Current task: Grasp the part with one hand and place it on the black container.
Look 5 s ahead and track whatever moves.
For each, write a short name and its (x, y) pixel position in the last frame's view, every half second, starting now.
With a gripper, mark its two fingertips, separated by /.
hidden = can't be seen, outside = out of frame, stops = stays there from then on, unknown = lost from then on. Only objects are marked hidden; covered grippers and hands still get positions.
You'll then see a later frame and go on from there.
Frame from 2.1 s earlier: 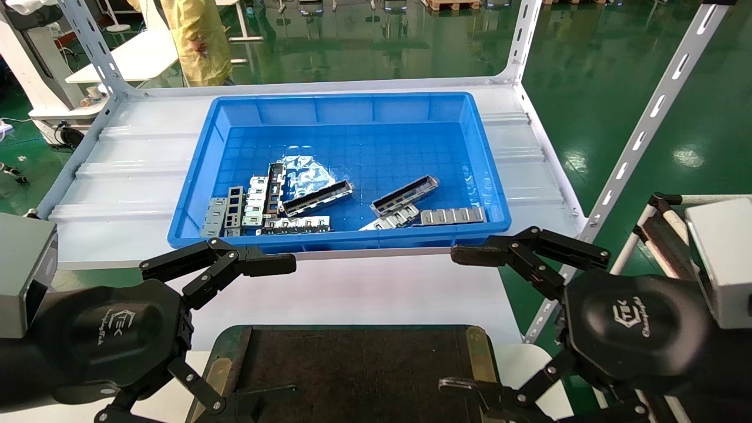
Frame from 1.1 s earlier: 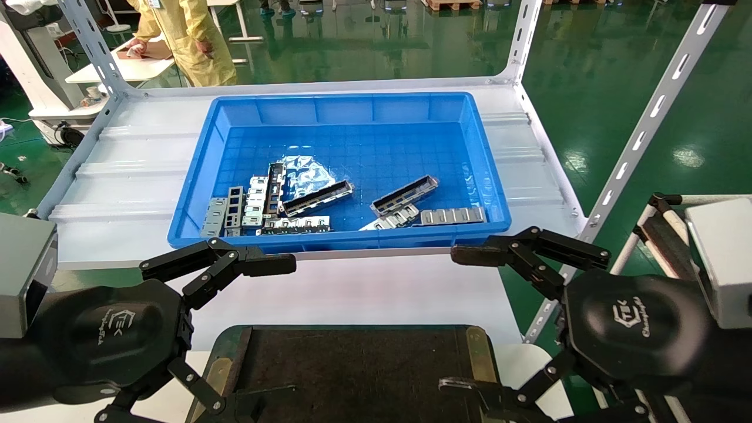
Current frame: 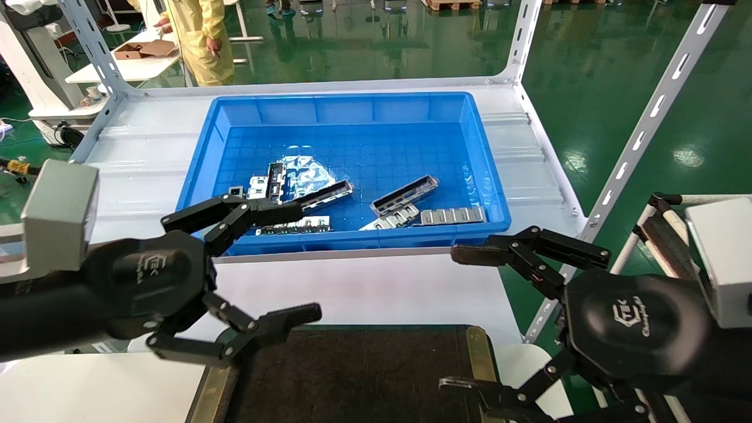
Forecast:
long silver metal part: (404, 195) (404, 195) (404, 195) (404, 195) (404, 195) (404, 195) (402, 194) (398, 191) (393, 189) (390, 181) (401, 140)
robot's left gripper: (290, 296)/(279, 210) (349, 232)/(328, 171) (388, 184)/(362, 141) (399, 175)/(370, 142) (396, 190)/(367, 158) (394, 191)/(364, 161) (389, 188)/(359, 160) (383, 187)/(360, 167) (374, 184)/(364, 176) (370, 174)/(367, 172) (377, 141)/(375, 139)
robot's right gripper: (467, 377)/(472, 273) (467, 377)/(472, 273) (467, 377)/(472, 273) (467, 377)/(472, 273) (467, 377)/(472, 273) (467, 377)/(472, 273) (465, 374)/(470, 274) (456, 357)/(460, 285) (449, 332)/(451, 303) (448, 321)/(449, 314) (448, 320)/(449, 315)

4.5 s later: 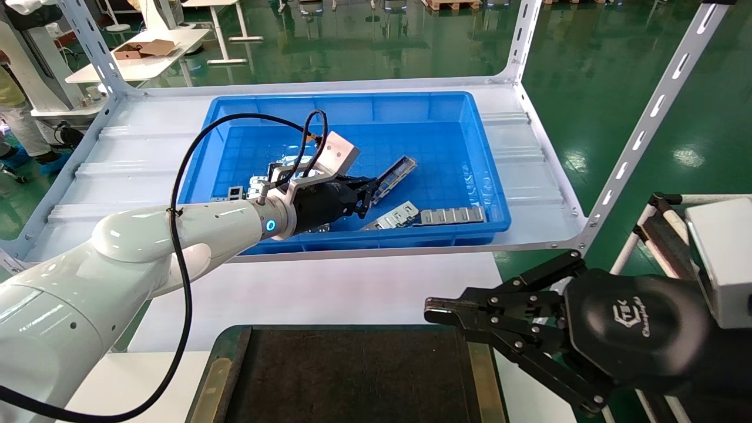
long silver metal part: (390, 181) (401, 140) (412, 147) (431, 221) (421, 351) (402, 390) (374, 374) (374, 366) (374, 371) (376, 379) (377, 381)
robot's left gripper: (370, 174)/(367, 172) (377, 141)/(375, 139) (384, 142)/(383, 141) (395, 214)/(394, 212) (391, 328)/(390, 326) (366, 380)/(364, 378) (352, 377)/(350, 377) (353, 375)/(351, 374) (357, 382)/(355, 381) (359, 392)/(357, 392) (359, 395)/(356, 395)

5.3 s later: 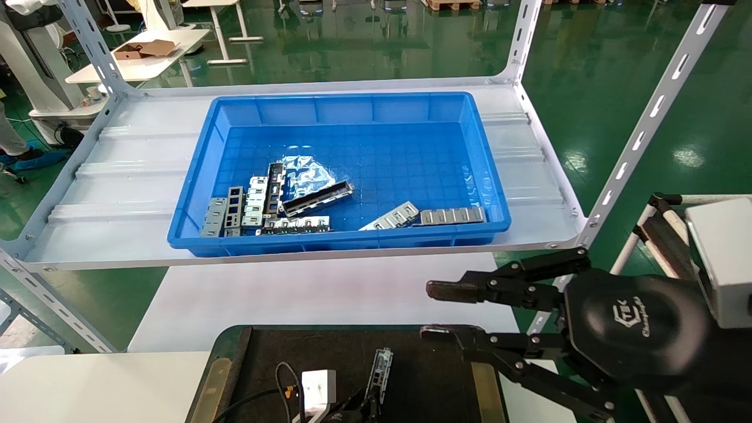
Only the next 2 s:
robot's left gripper: (361, 393)/(356, 393) (366, 370)/(348, 367) (365, 371)/(334, 352) (363, 394)/(333, 355) (341, 422)/(319, 367)
robot's right gripper: (448, 326)/(450, 309) (452, 347)/(456, 291) (462, 369)/(467, 277) (467, 377)/(471, 273) (467, 377)/(472, 273)

